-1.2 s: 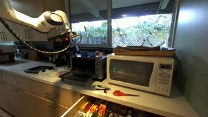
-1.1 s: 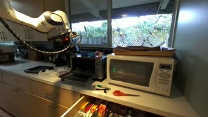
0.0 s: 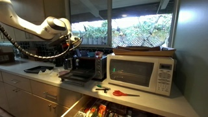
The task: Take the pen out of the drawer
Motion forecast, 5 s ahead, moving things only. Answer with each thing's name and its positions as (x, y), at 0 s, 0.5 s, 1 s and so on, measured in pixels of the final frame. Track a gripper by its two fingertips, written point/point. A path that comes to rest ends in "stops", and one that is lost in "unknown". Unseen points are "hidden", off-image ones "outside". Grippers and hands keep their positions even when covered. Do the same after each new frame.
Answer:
gripper: (77, 65)/(67, 69) (78, 95)/(69, 96) (76, 111)/(69, 109) (79, 114)/(71, 110) (77, 116)/(70, 110) outside outside outside outside outside outside

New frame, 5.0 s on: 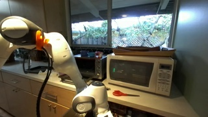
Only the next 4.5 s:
red pen: hidden hidden hidden hidden hidden (121, 101) (113, 91) (103, 82) (99, 81) (101, 83)
gripper: outside outside outside outside outside (111, 102)/(111, 101) (103, 91)/(103, 90) (95, 83)/(95, 82) (92, 83)/(92, 82) (95, 84)/(95, 83)

